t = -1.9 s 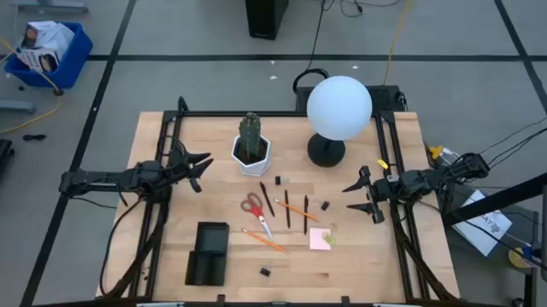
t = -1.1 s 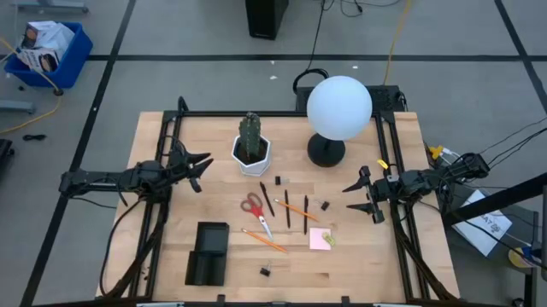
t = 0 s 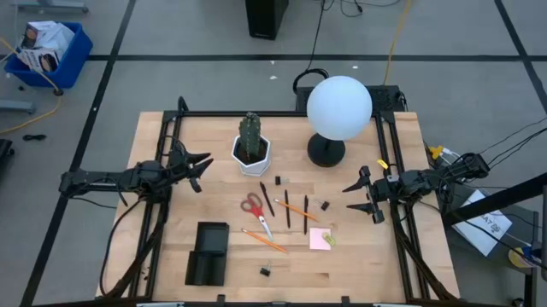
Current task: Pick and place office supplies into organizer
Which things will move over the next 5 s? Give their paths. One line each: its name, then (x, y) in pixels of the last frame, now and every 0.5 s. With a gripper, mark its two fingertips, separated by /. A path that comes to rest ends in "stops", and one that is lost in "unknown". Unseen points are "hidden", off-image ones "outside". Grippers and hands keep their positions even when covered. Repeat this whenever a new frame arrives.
robot's left gripper: (211, 154)/(214, 159) (211, 154)/(214, 159) (211, 154)/(214, 159) (211, 154)/(214, 159) (210, 152)/(213, 157) (209, 153)/(210, 157) (213, 172)/(211, 178) (215, 176)/(213, 182) (221, 183)/(219, 188) stops
robot's right gripper: (347, 206)/(343, 193) (347, 206)/(343, 193) (347, 206)/(343, 193) (347, 206)/(343, 193) (349, 202)/(345, 189) (355, 187)/(352, 173) (359, 178)/(356, 166) (331, 185)/(331, 172) (295, 211)/(297, 197) (298, 215)/(301, 204) (305, 215)/(308, 205)

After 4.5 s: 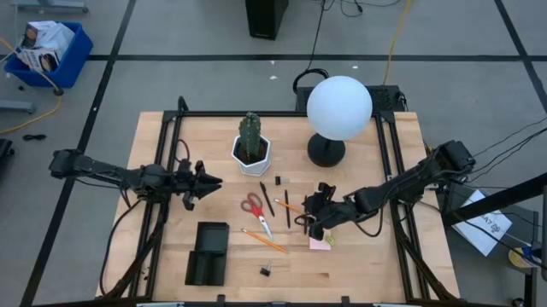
orange pencil: (297, 211) (297, 211) (297, 211) (295, 210) (292, 209) (288, 208) (278, 207) (260, 206) (255, 203) stops
robot's left gripper: (223, 181)/(221, 186) (223, 181)/(222, 186) (223, 179)/(222, 185) (223, 180)/(222, 185) (223, 180)/(222, 185) (223, 180)/(222, 185) (223, 180)/(222, 185) (225, 191)/(224, 198) (236, 197)/(235, 204) (245, 202)/(244, 209) (247, 196)/(244, 210)
robot's right gripper: (298, 215)/(301, 204) (305, 215)/(308, 205) (297, 214)/(301, 204) (292, 215)/(295, 205) (294, 213)/(296, 207) (294, 209)/(294, 207) (277, 210)/(277, 209) (262, 207)/(263, 206) (258, 205)/(258, 204) stops

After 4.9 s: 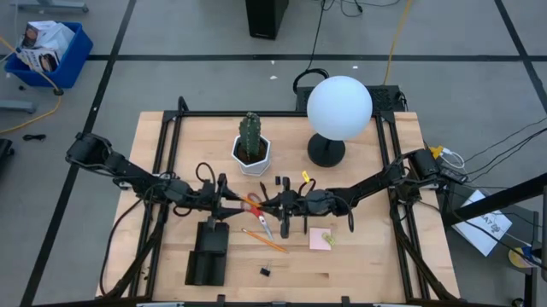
orange pencil: (255, 204) (257, 203) (258, 204) (257, 206) (255, 208) (251, 215) (236, 229) (215, 238) (193, 247) (191, 250) (191, 253)
robot's left gripper: (247, 199)/(245, 211) (246, 193)/(243, 209) (250, 191)/(248, 206) (250, 195)/(250, 201) (250, 199)/(250, 201) (247, 211)/(246, 213) (231, 222)/(230, 223) (207, 227)/(206, 228) (185, 235)/(184, 236) (189, 244)/(188, 246) (198, 257)/(196, 262)
robot's right gripper: (257, 206)/(257, 205) (257, 204)/(257, 203) (256, 202)/(256, 201) (257, 202)/(257, 201) (257, 209)/(257, 205) (268, 215)/(268, 205) (291, 214)/(291, 205) (298, 210)/(298, 202) stops

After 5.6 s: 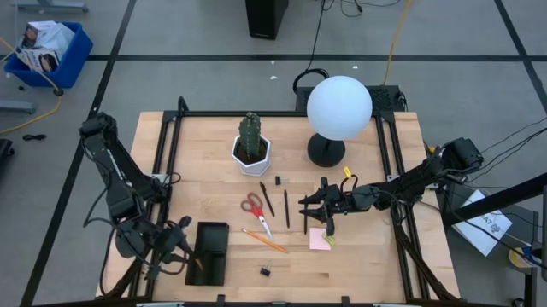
black pen: (305, 215) (305, 215) (305, 215) (305, 215) (305, 215) (305, 215) (305, 215) hidden (298, 217) (292, 214) (275, 214)
slim black pen: (287, 209) (287, 209) (287, 209) (287, 209) (287, 209) (287, 209) (287, 209) (285, 210) (275, 213) stops
robot's left gripper: (197, 260)/(194, 265) (209, 238)/(204, 253) (222, 213)/(222, 226) (231, 191)/(232, 197) (233, 189)/(235, 195) (233, 191)/(235, 196) (234, 191)/(235, 197) (234, 192)/(235, 198) (234, 192)/(235, 198) (235, 199)/(235, 207) (238, 199)/(237, 217)
robot's right gripper: (298, 210)/(298, 202) (298, 210)/(298, 202) (298, 212)/(298, 204) (300, 208)/(303, 202) (299, 216)/(303, 210) (301, 217)/(307, 212) (302, 220)/(307, 215) (304, 221)/(305, 219) (304, 219)/(304, 219) (297, 215)/(297, 215) (278, 216)/(278, 216)

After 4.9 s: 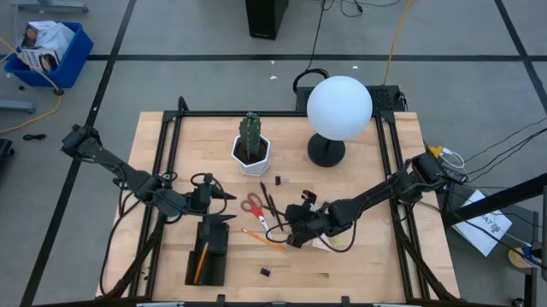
black pen: (279, 214) (259, 218) (249, 228) (249, 229) (249, 229) (249, 230) (244, 231) (250, 225) (259, 218) (268, 211) (264, 202)
robot's left gripper: (237, 199)/(237, 217) (238, 200)/(237, 215) (237, 202)/(237, 215) (238, 201)/(238, 214) (238, 201)/(238, 213) (238, 201)/(238, 213) (237, 201)/(237, 213) (237, 201)/(237, 213) (239, 202)/(238, 214) (234, 194)/(233, 206) (239, 193)/(238, 205)
robot's right gripper: (283, 215)/(284, 215) (265, 216)/(265, 216) (265, 228)/(265, 228) (256, 248)/(256, 235) (252, 241)/(253, 231) (254, 235)/(254, 228) (257, 229)/(257, 228) (256, 227)/(257, 226) (272, 221)/(272, 219) (278, 213)/(278, 211) (272, 198)/(272, 196)

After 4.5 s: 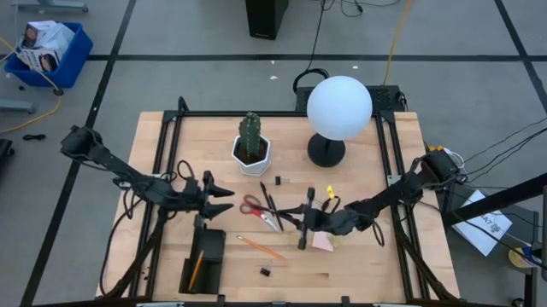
black pen: (268, 211) (264, 202) (261, 196) (261, 198) (261, 198) (261, 203) (256, 227) (226, 243) (195, 247) (191, 253) (187, 258)
robot's left gripper: (234, 194)/(233, 206) (239, 193)/(238, 205) (251, 194)/(250, 206) (257, 194)/(256, 206) (258, 193)/(258, 201) (258, 199)/(258, 202) (250, 224)/(250, 227) (226, 235)/(224, 239) (186, 253)/(184, 256) (183, 260)/(181, 263) (189, 263)/(187, 266)
robot's right gripper: (278, 213)/(278, 211) (272, 198)/(272, 196) (271, 198)/(271, 197) (271, 200)/(272, 198) (271, 200)/(272, 198) (271, 205)/(272, 201) (275, 221)/(275, 207) (278, 232)/(278, 220) (277, 224)/(278, 213) (276, 221)/(277, 210) (275, 219)/(276, 208)

